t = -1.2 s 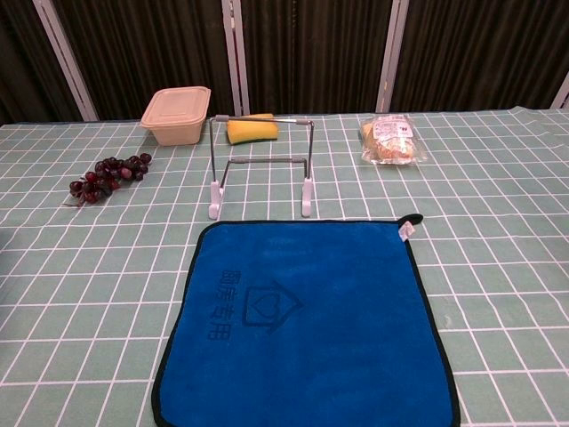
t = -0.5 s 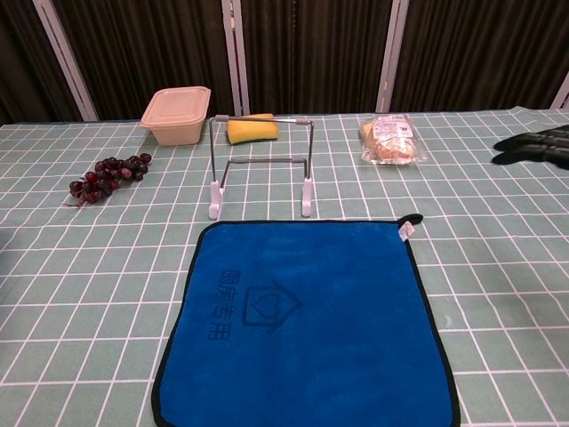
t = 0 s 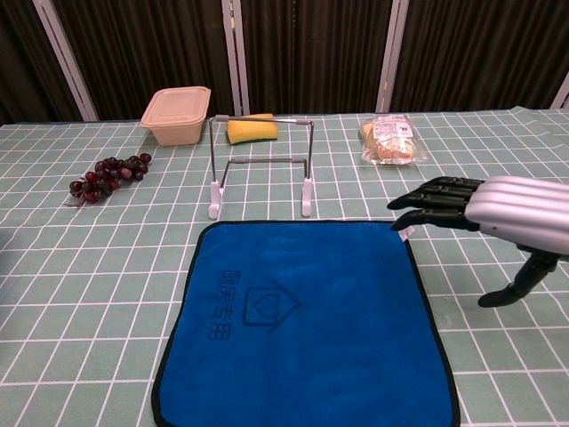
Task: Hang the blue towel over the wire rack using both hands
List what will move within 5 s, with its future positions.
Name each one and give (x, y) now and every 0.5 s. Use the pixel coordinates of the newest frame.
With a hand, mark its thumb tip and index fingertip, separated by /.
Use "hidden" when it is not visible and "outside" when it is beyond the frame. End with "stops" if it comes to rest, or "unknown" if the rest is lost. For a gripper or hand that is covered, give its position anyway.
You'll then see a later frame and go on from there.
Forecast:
blue towel: (306, 326) (306, 326) (305, 326) (303, 326) (296, 326) (294, 326) (293, 326) (293, 325) (293, 325) (295, 325) (298, 325)
left robot hand: outside outside outside outside outside outside (82, 281)/(146, 220) (159, 305)/(221, 262) (171, 312)/(231, 273) (185, 310)/(237, 282) (201, 306)/(244, 292)
right robot hand: (480, 302)/(392, 228) (452, 310)/(363, 244) (436, 316)/(350, 254) (414, 310)/(338, 257) (396, 301)/(353, 278) (392, 297)/(375, 289) (390, 294)/(373, 286) (390, 288)/(373, 281) stops

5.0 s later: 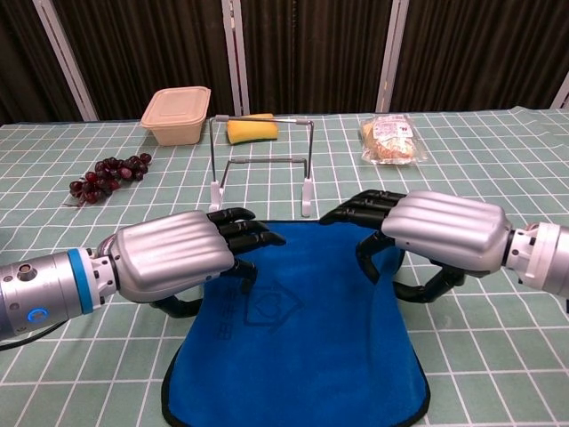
blue towel: (298, 325) (299, 323) (288, 275) (275, 193) (262, 105) (263, 76) (265, 109) (258, 136) (255, 151) (254, 162) (254, 163)
left robot hand: (201, 306)/(244, 292) (208, 298)/(232, 291) (183, 224)/(214, 210) (173, 139)/(205, 120) (169, 56)/(200, 31) (178, 30)/(203, 9) (181, 70)/(204, 51) (169, 107)/(190, 88) (162, 130)/(192, 76) (152, 148)/(190, 60) (106, 155)/(136, 68)
right robot hand: (392, 290)/(375, 282) (394, 287)/(377, 280) (398, 235)/(374, 221) (376, 135)/(354, 121) (347, 27)/(330, 14) (345, 10)/(329, 0) (347, 55)/(331, 41) (344, 87)/(327, 71) (347, 110)/(319, 68) (352, 129)/(314, 64) (388, 135)/(355, 67)

